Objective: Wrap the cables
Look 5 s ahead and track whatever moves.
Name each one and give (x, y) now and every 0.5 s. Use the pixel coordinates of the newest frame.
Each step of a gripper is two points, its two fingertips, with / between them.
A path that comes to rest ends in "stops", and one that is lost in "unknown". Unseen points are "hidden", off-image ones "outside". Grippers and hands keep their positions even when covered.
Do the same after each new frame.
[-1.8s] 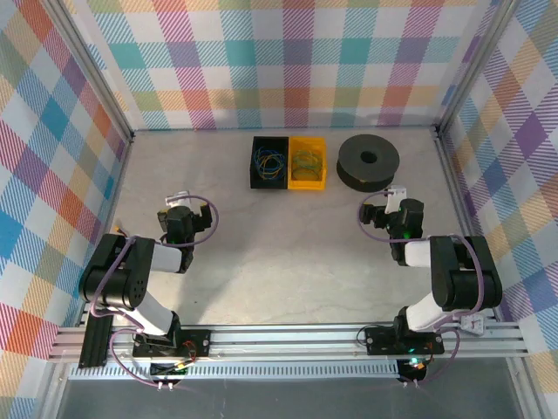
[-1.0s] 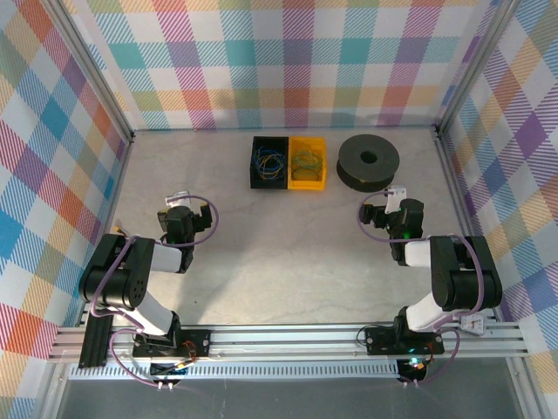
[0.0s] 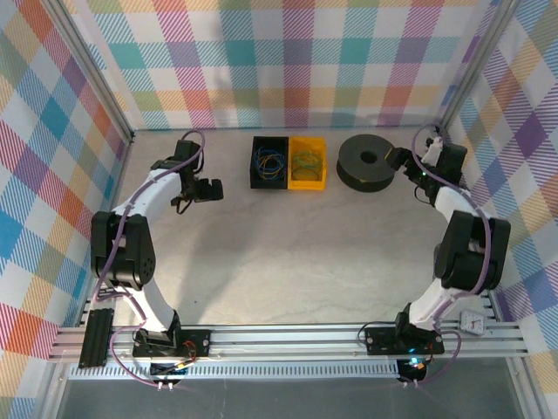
dark gray spool: (368, 162) (368, 162) (368, 162) (374, 157) (344, 181) (314, 204) (286, 228) (282, 234) stops
robot's left gripper: (188, 194)/(218, 192) (196, 200)/(226, 201) (198, 199)/(227, 200) (196, 200)/(226, 201) (200, 200)/(230, 202) (202, 199)/(232, 202) stops
robot's right gripper: (391, 153)/(410, 165) (385, 157)/(396, 170) (382, 155)/(388, 166) (390, 150)/(390, 150) (369, 166)/(370, 166) (301, 215)/(301, 215) (297, 219)/(299, 220) (302, 212)/(321, 211) (286, 137)/(310, 133) (296, 148)/(311, 146) (299, 153)/(310, 151)

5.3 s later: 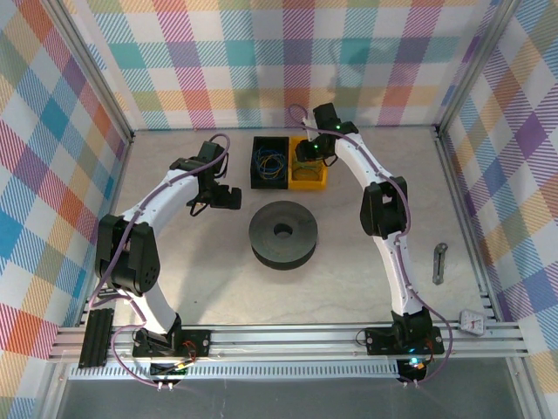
thin green cable: (306, 164) (307, 163) (307, 155) (302, 149) (290, 151) (283, 149) stops
robot's left gripper: (206, 197)/(236, 201) (206, 197)/(236, 201) (206, 197)/(236, 201) (208, 195)/(238, 199) (248, 173)/(270, 176) (259, 161)/(272, 164) (256, 160)/(267, 162) (256, 157)/(265, 158) (257, 157)/(265, 159) (257, 163)/(265, 164) (257, 166)/(266, 168)
robot's right gripper: (300, 154)/(309, 152) (304, 153)/(305, 153) (305, 135)/(306, 135) (302, 131)/(302, 131) (290, 128)/(290, 128) (286, 128)/(286, 128) stops

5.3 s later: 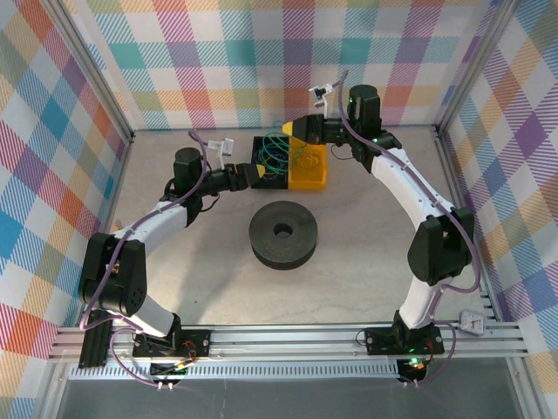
thin green cable: (280, 149) (278, 149) (276, 149) (273, 152) (274, 150) (278, 143) (282, 134) (283, 129) (281, 133) (282, 150) (280, 149)
robot's left gripper: (257, 165)/(266, 166) (259, 160)/(267, 161) (260, 154)/(267, 156) (262, 150)/(265, 151) (255, 148)/(255, 148) (214, 147)/(214, 147) (160, 127)/(161, 126) (120, 109)/(121, 109) (96, 110)/(97, 110) (162, 107)/(163, 107) (171, 100)/(172, 100)
robot's right gripper: (284, 127)/(284, 127) (282, 126)/(282, 126) (277, 131)/(277, 131) (271, 135)/(271, 135) (280, 136)/(280, 136) (349, 123)/(349, 123) (413, 138)/(413, 138) (456, 149)/(456, 149) (461, 160)/(462, 160) (415, 152)/(415, 152) (396, 158)/(418, 163)

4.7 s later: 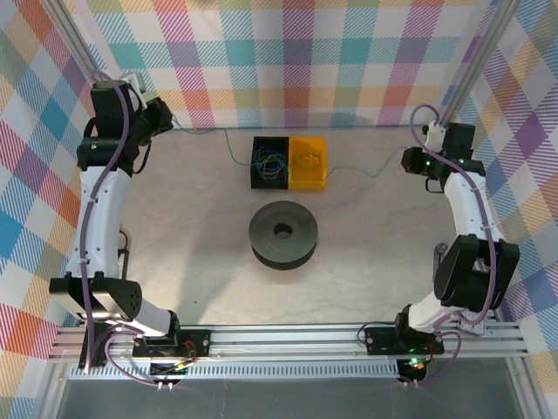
thin green cable: (283, 159) (279, 146) (279, 146) (278, 146) (276, 147) (275, 148) (272, 146) (258, 150) (244, 158) (248, 159) (256, 164)
robot's left gripper: (167, 105)/(167, 105) (172, 100)/(172, 99) (174, 98)/(175, 98) (171, 96)/(172, 95) (171, 95)/(171, 95) (168, 95)/(169, 95) (156, 96)/(156, 96) (83, 114)/(83, 113) (45, 124)/(45, 123) (40, 120)/(40, 119) (106, 102)/(106, 102)
robot's right gripper: (407, 155)/(411, 156) (392, 157)/(415, 163) (381, 159)/(402, 175) (387, 167)/(404, 189) (382, 171)/(394, 190) (386, 179)/(390, 186) (404, 170)/(404, 170) (434, 176)/(434, 176) (437, 183)/(437, 183) (439, 183)/(439, 183) (418, 176)/(418, 176)

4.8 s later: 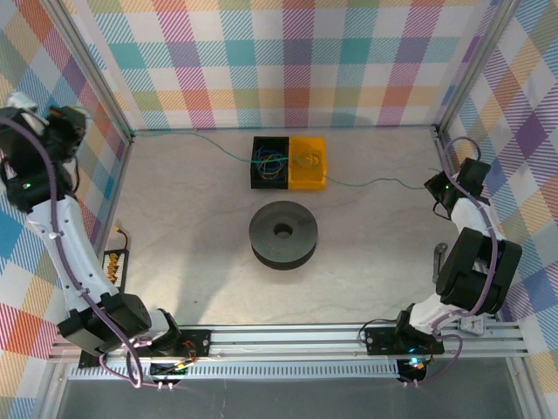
thin green cable: (255, 160) (257, 170) (259, 181) (263, 188) (266, 190) (267, 192) (267, 193) (267, 186) (270, 164) (265, 166) (260, 166)
robot's left gripper: (78, 108)/(78, 108) (118, 103)/(119, 103) (121, 107)/(122, 107) (127, 107)/(127, 107) (128, 107)/(129, 107) (128, 107)/(129, 107) (128, 107)/(129, 107) (129, 108)/(129, 108) (97, 116)/(98, 116) (68, 129)/(69, 128) (55, 134)/(56, 133)
robot's right gripper: (435, 181)/(435, 181) (388, 175)/(392, 178) (388, 175)/(410, 185) (404, 173)/(432, 179) (404, 179)/(427, 179) (405, 193)/(424, 193) (414, 201)/(426, 201) (424, 197)/(424, 197) (454, 183)/(454, 183) (460, 184)/(461, 185) (459, 182)/(459, 183)

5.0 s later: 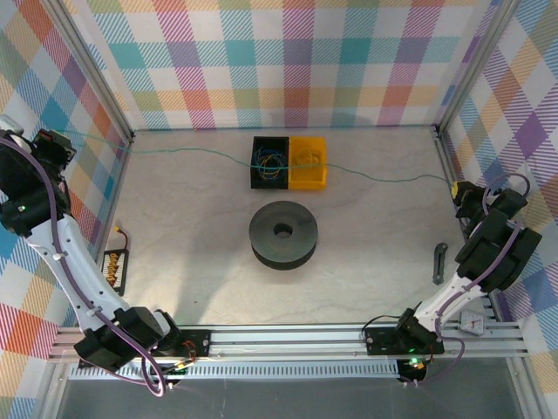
thin green cable: (260, 166) (265, 190) (271, 215) (273, 213) (279, 198) (281, 198) (283, 201) (283, 203) (289, 197) (294, 194) (294, 193)
robot's left gripper: (56, 134)/(56, 133) (118, 114)/(119, 114) (153, 115)/(154, 114) (134, 115)/(135, 115) (128, 118)/(129, 117) (137, 117)/(138, 117) (150, 125)/(151, 125) (152, 125)/(153, 125) (153, 125)/(153, 125) (138, 141)/(139, 140) (133, 160)/(159, 151)
robot's right gripper: (459, 182)/(459, 183) (435, 152)/(435, 152) (384, 157)/(398, 166) (385, 153)/(410, 166) (415, 166)/(444, 177) (363, 149)/(391, 149) (229, 153)/(236, 133) (187, 185)/(188, 167) (188, 171)/(189, 168) (191, 158)/(192, 158) (195, 151)/(196, 150)

